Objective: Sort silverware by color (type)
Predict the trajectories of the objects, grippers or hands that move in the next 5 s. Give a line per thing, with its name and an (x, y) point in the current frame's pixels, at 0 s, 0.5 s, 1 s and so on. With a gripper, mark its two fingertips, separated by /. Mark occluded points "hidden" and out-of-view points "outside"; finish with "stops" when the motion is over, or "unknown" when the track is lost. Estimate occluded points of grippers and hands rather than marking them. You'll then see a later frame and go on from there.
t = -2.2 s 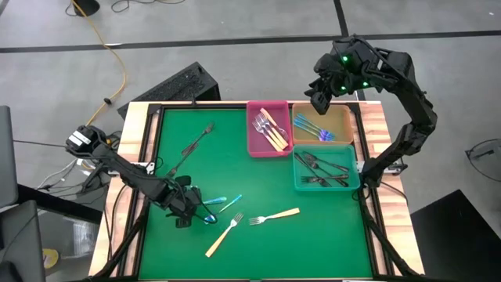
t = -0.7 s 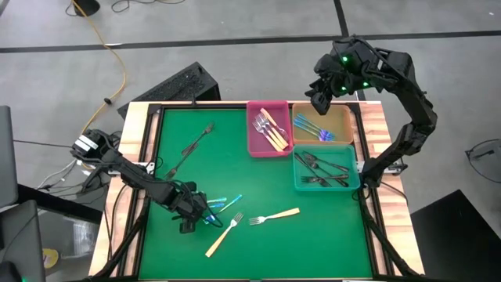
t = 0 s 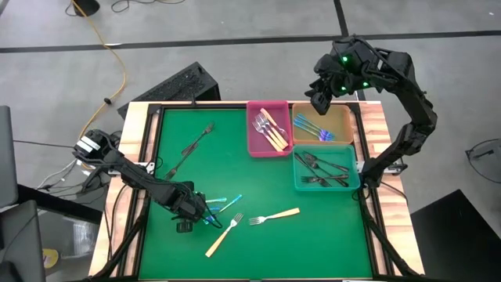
iridescent blue fork: (199, 205) (201, 201) (210, 158) (220, 139) (226, 150) (225, 163) (220, 163) stops
robot's left gripper: (192, 212)/(192, 212) (199, 199)/(199, 199) (208, 159)/(208, 159) (223, 144)/(223, 144) (224, 155)/(224, 155) (222, 173)/(222, 173) (217, 161)/(217, 161) (221, 161)/(221, 161) stops
robot's right gripper: (304, 96)/(308, 89) (301, 98)/(305, 91) (289, 100)/(293, 92) (259, 110)/(263, 103) (254, 121)/(255, 110) (246, 158)/(243, 149) (236, 167)/(233, 158) (230, 162)/(228, 153) (233, 166)/(231, 157) stops

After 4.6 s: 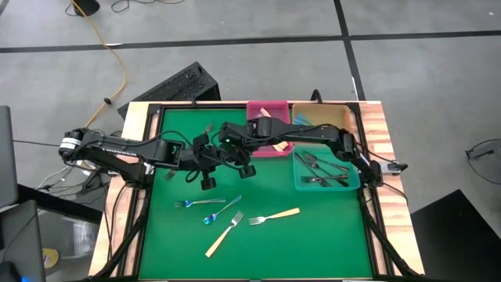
iridescent blue fork: (220, 161) (220, 161) (223, 155) (233, 133) (226, 95) (218, 96) (210, 97) (201, 104) (198, 109) (198, 112) (202, 116)
robot's left gripper: (222, 162)/(222, 162) (223, 162)/(223, 162) (220, 157)/(221, 163) (210, 137)/(214, 145) (195, 125)/(200, 133) (196, 113)/(201, 120) (192, 97)/(195, 106) (194, 96)/(194, 105) (200, 100)/(200, 110) (203, 106)/(203, 107) (206, 106)/(206, 106)
robot's right gripper: (232, 163)/(231, 158) (232, 162)/(232, 160) (234, 158)/(233, 155) (230, 130)/(230, 128) (233, 99)/(234, 97) (223, 84)/(224, 82) (207, 98)/(207, 95) (205, 110)/(204, 107) (203, 114)/(203, 110) (200, 118)/(200, 114) (207, 121)/(206, 115)

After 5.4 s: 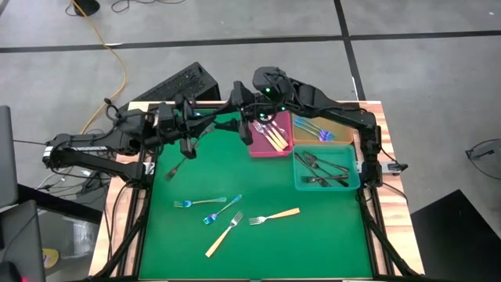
iridescent blue fork: (206, 119) (209, 121) (212, 123) (215, 125) (239, 104) (263, 82) (284, 76) (303, 93) (315, 110) (320, 118) (318, 122)
robot's left gripper: (216, 115)/(216, 115) (223, 125)/(223, 125) (228, 127)/(228, 127) (223, 122)/(224, 126) (201, 111)/(204, 117) (199, 114)/(202, 119) (200, 116)/(203, 122) (199, 114)/(202, 120) stops
robot's right gripper: (215, 128)/(214, 115) (218, 135)/(218, 124) (221, 136)/(220, 131) (221, 128)/(221, 127) (246, 89)/(246, 88) (271, 80)/(272, 79) (284, 82)/(285, 81) (305, 103)/(306, 102) (319, 118)/(320, 117) (326, 124)/(327, 123) (322, 129)/(323, 128)

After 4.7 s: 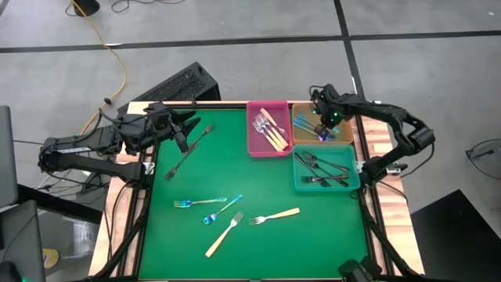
iridescent blue fork: (320, 118) (316, 124) (315, 126) stops
robot's left gripper: (196, 113)/(200, 118) (196, 113)/(201, 119) (196, 114)/(201, 119) (196, 114)/(201, 119) (196, 114)/(201, 119) (196, 114)/(201, 119) (196, 114)/(201, 119) (198, 117)/(202, 122) (200, 119)/(203, 125) (199, 138)/(199, 146) (205, 177)/(206, 184)
robot's right gripper: (326, 124)/(327, 123) (320, 129)/(321, 128) (320, 130)/(321, 129) (320, 132)/(321, 130) (319, 133)/(321, 130) (318, 131)/(321, 128) (316, 122)/(319, 119) (314, 112)/(317, 109) (310, 105)/(313, 102) (294, 135)/(294, 131) (293, 175)/(293, 170)

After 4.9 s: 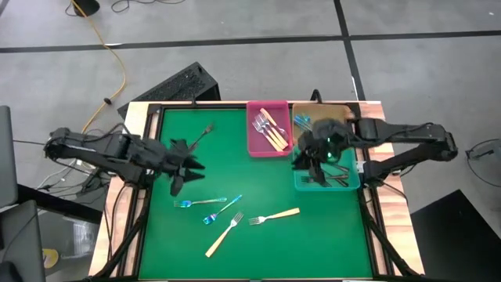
black fork: (181, 162) (181, 162) (181, 162) (181, 162) (181, 162) (181, 162) (181, 162) (181, 163) (183, 166) (193, 167) (206, 165)
robot's left gripper: (205, 170)/(205, 177) (203, 192)/(203, 200) (203, 190)/(205, 197) (195, 156)/(200, 160) (178, 162)/(186, 168) (176, 164)/(184, 169) (177, 160)/(185, 166) (179, 165)/(184, 169) (182, 169)/(182, 169) (191, 170)/(191, 170) (206, 171)/(206, 171)
robot's right gripper: (292, 169)/(291, 165) (303, 192)/(303, 187) (307, 199)/(308, 194) (300, 193)/(301, 188) (300, 193)/(301, 188) (300, 192)/(301, 187) (300, 192)/(301, 187) (299, 192)/(300, 187) (299, 191)/(300, 186) (295, 187)/(297, 183) (284, 177)/(284, 172)

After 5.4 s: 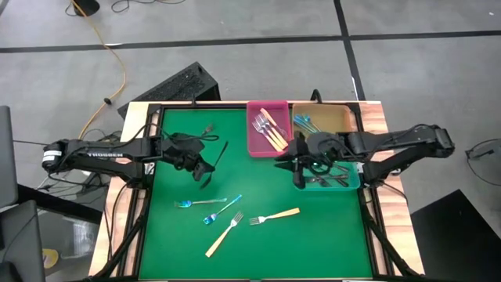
black fork: (214, 165) (214, 175) (208, 149) (201, 120) (203, 106) (202, 108) (211, 115) (218, 120) (220, 121) (223, 122) (224, 123)
robot's left gripper: (215, 170)/(215, 170) (213, 180)/(213, 180) (210, 164)/(210, 164) (201, 119)/(201, 119) (204, 103)/(204, 103) (219, 99)/(219, 99) (221, 111)/(221, 111) (224, 118)/(224, 118) (230, 117)/(230, 117) (238, 118)/(238, 118) (237, 122)/(237, 122)
robot's right gripper: (275, 166)/(276, 161) (259, 171)/(258, 166) (252, 166)/(250, 161) (244, 145)/(244, 139) (237, 111)/(238, 104) (253, 107)/(254, 99) (253, 114)/(254, 106) (249, 124)/(251, 107) (241, 129)/(243, 112) (235, 132)/(236, 116) (236, 129)/(238, 114)

